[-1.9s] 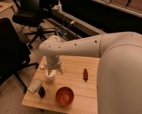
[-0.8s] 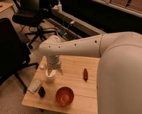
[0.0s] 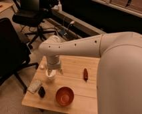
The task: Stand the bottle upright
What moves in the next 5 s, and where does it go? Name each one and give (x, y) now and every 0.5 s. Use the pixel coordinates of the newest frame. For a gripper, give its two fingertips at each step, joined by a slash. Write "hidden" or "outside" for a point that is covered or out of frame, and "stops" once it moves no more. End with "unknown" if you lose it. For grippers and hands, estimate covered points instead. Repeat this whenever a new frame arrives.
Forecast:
robot's right gripper: (50, 75)/(64, 74) (50, 71)/(63, 67) (48, 65)/(59, 57) (47, 60)/(53, 51) (42, 60)/(47, 51) (41, 60)/(46, 51) (41, 60)/(45, 50) (40, 61)/(39, 50) (42, 62)/(39, 53) (43, 63)/(40, 55) (42, 67)/(39, 58)

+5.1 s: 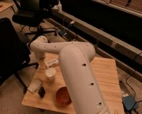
robot's right gripper: (42, 68)/(40, 59) (43, 73)/(41, 63) (42, 72)/(39, 63) (43, 71)/(40, 62) (42, 70)/(40, 61) (43, 71)/(41, 62) (43, 72)/(42, 63) (44, 72)/(42, 64) (44, 71)/(42, 65) stops

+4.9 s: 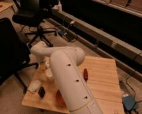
white labeled bottle: (52, 63) (52, 63) (52, 63) (52, 62) (52, 61) (53, 60) (54, 60) (56, 59) (58, 59) stops
black office chair: (12, 54) (12, 54) (12, 54) (12, 54) (12, 54) (12, 54) (12, 55) (11, 57) (10, 58) (10, 58) (11, 57)
robot's right gripper: (44, 71)/(42, 64) (44, 70)/(43, 65) (44, 70)/(43, 65) (43, 68)/(42, 64) (43, 66)/(43, 62) (44, 65)/(44, 60) (45, 63)/(45, 59) (47, 62)/(46, 57) (48, 60)/(48, 55) (49, 59)/(50, 54) (50, 58)/(50, 54)

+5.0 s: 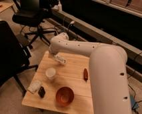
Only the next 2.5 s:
white labeled bottle: (59, 59) (59, 59) (58, 58) (57, 57) (56, 56) (55, 56)
robot's right gripper: (50, 58)/(50, 54) (50, 58)/(51, 53) (51, 56)/(52, 51) (51, 54)/(53, 49) (51, 54)/(54, 47) (50, 55)/(56, 44)

